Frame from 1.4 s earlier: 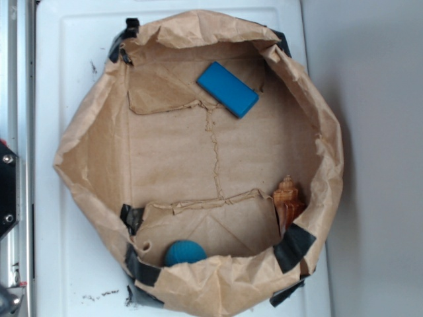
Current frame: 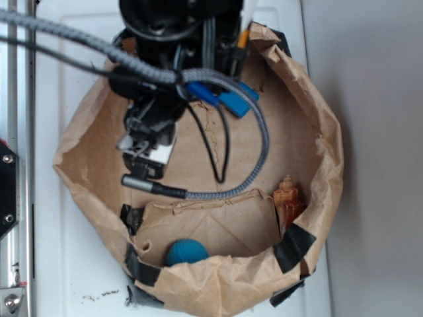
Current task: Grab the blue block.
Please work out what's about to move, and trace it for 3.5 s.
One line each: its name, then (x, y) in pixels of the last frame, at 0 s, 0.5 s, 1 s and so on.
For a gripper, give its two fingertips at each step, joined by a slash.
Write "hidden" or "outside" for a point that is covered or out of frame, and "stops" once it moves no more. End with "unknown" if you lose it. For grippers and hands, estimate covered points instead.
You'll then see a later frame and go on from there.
blue rectangular block: (227, 90) (227, 90) (227, 90) (227, 90) (227, 90) (227, 90) (219, 91) (200, 96)
black robot gripper: (171, 106)/(193, 53) (176, 110)/(203, 61) (197, 112)/(223, 67) (223, 106)/(247, 67) (227, 105)/(251, 70) (224, 105)/(246, 75) (214, 104)/(232, 82) (192, 110)/(213, 83)

